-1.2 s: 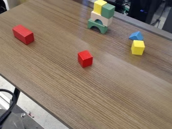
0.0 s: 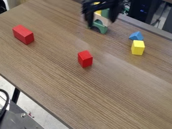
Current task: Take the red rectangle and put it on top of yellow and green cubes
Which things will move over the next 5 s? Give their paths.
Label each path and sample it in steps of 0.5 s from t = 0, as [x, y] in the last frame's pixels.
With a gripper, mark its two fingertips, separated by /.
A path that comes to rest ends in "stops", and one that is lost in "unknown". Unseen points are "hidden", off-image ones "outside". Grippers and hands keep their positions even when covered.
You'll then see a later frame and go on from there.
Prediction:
red rectangular block: [23, 34] [23, 34] [23, 34] [23, 34] [23, 34] [23, 34] [23, 34] [23, 34] [24, 34] [47, 25] [72, 12]
black robot gripper: [90, 27]/[113, 22] [69, 34]/[90, 28] [49, 41]/[68, 33] [42, 40]/[59, 32] [34, 38]/[51, 30] [27, 37]/[42, 28] [23, 37]/[38, 29] [21, 38]/[35, 29] [21, 40]/[33, 33] [45, 30]/[55, 23] outside

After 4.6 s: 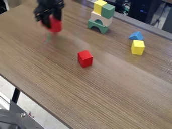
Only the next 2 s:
red rectangular block: [52, 23] [77, 9] [93, 1] hidden hidden

